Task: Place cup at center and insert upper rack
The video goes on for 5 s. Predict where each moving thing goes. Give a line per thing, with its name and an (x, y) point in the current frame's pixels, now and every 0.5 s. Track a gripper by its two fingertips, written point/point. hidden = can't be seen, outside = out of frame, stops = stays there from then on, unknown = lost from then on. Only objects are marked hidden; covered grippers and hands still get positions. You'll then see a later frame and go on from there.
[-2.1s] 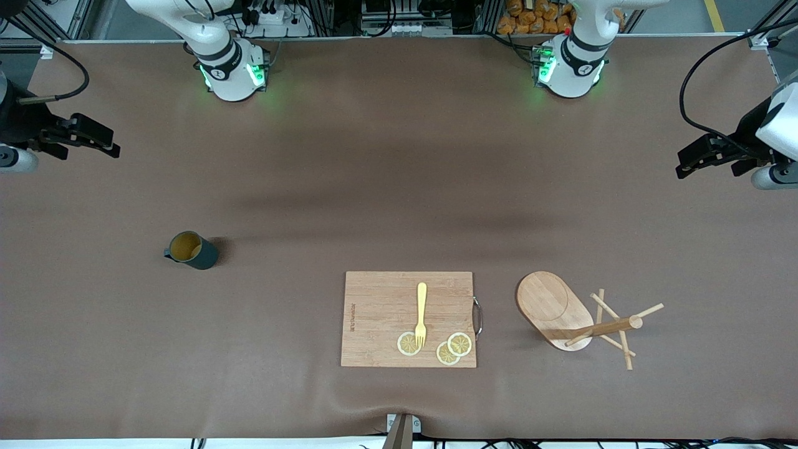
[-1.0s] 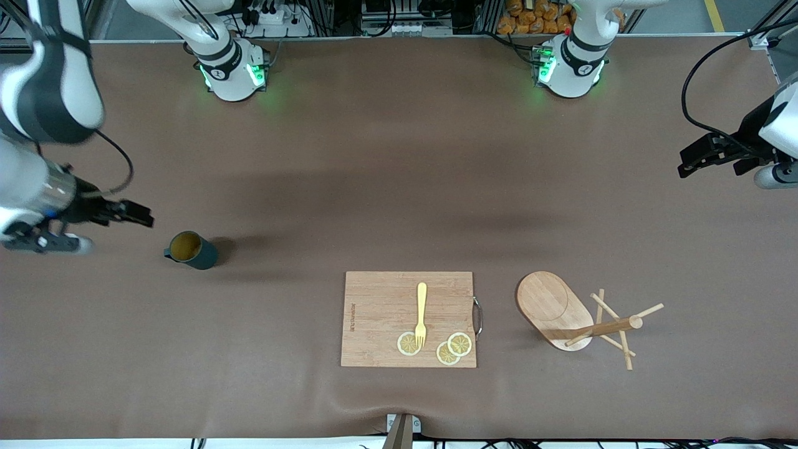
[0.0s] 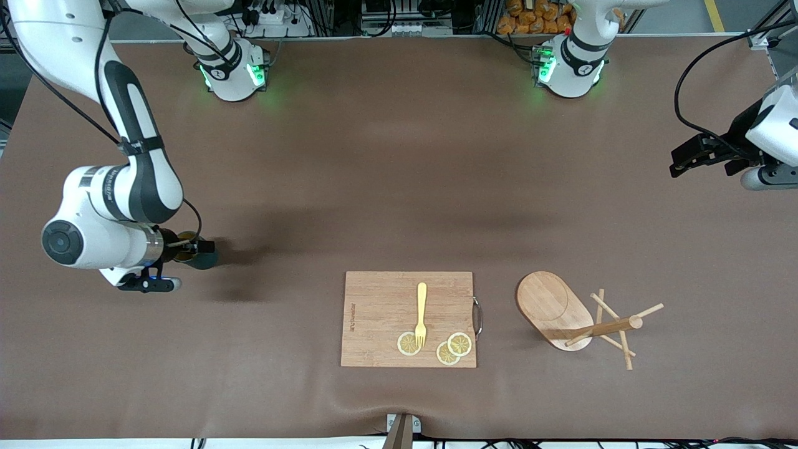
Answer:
dark teal mug: (192, 251) (192, 251) (194, 251) (213, 252) (279, 239) (344, 212) hidden hidden hidden hidden hidden
robot's left gripper: (674, 174)/(724, 171) (674, 174)/(724, 171) (673, 174)/(724, 171) (671, 173)/(722, 172) (668, 173)/(719, 172) (663, 175)/(713, 174) (655, 178)/(705, 177) (653, 181)/(701, 180) (634, 182)/(681, 176) stops
robot's right gripper: (178, 246)/(212, 247) (189, 246)/(219, 245) (204, 245)/(209, 245) (210, 248)/(212, 248) (288, 229)/(291, 229) (368, 187)/(370, 187) (409, 144)/(411, 144) (418, 153)/(420, 153) (419, 158)/(421, 158) (417, 162)/(420, 162) (410, 166)/(424, 167)

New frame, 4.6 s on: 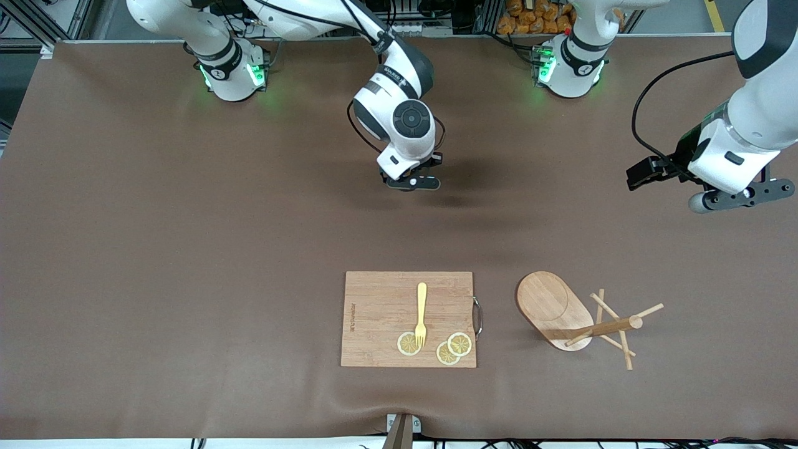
robot's left gripper: (631, 186)/(677, 178) (631, 187)/(676, 177) (622, 188)/(665, 174) (617, 188)/(659, 172) (565, 178)/(601, 153) (498, 157)/(526, 125) (440, 151)/(460, 115) (393, 149)/(404, 116) (376, 159)/(387, 130) (363, 167)/(375, 141) (367, 175)/(379, 149)
robot's right gripper: (416, 163)/(420, 164) (410, 166)/(425, 167) (412, 172)/(435, 174) (365, 183)/(402, 190) (234, 209)/(273, 217) (108, 231)/(153, 235) (46, 230)/(91, 233) (47, 233)/(92, 236) (60, 233)/(106, 234) (67, 232)/(114, 232) (66, 231)/(113, 231)

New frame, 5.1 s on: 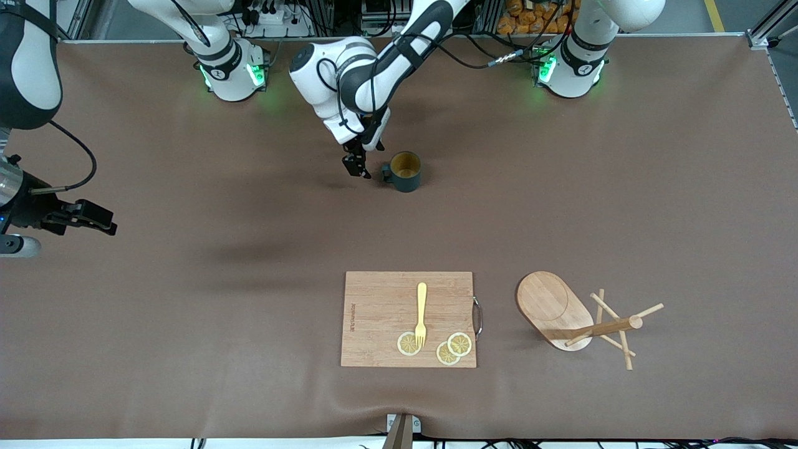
robot's left gripper: (368, 175)/(379, 149) (374, 180)/(385, 154) (385, 183)/(395, 157) (391, 183)/(401, 157) (380, 184)/(391, 157) (378, 179)/(386, 162) (380, 178)/(386, 163) (383, 174)/(385, 168) (378, 172)/(380, 166) (366, 166)/(369, 161) (356, 173)/(360, 168)
robot's right gripper: (67, 230)/(114, 230) (76, 210)/(121, 210) (75, 209)/(120, 210) (72, 210)/(117, 210) (58, 211)/(104, 212) stops

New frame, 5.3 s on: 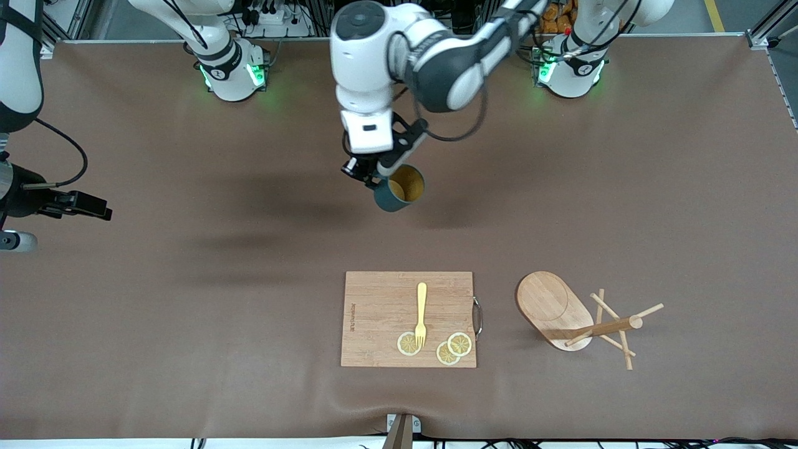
dark teal mug: (398, 188) (432, 215) (466, 239) (507, 236) (543, 244) (562, 266) (574, 273) (585, 281) (589, 292) (594, 297) (594, 301)
robot's left gripper: (365, 180)/(371, 174) (401, 200)/(408, 195) (443, 219)/(449, 215) (501, 214)/(506, 210) (554, 226)/(556, 222) (573, 251)/(573, 246) (585, 257)/(585, 253) (601, 266)/(600, 261) (605, 276)/(602, 271) (613, 283)/(610, 277) (612, 284)/(608, 280)

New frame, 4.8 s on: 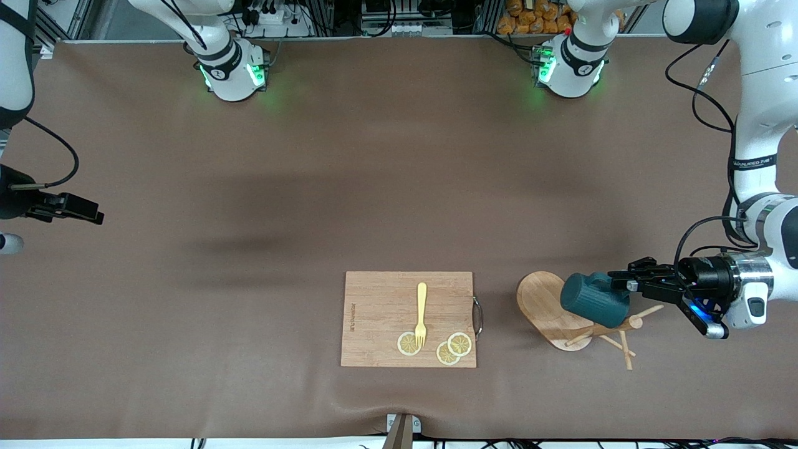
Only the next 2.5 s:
robot's left gripper: (613, 284)/(609, 279) (613, 286)/(608, 280) (630, 295)/(612, 273) (641, 281)/(628, 262) (626, 235)/(644, 225) (609, 200)/(653, 197)

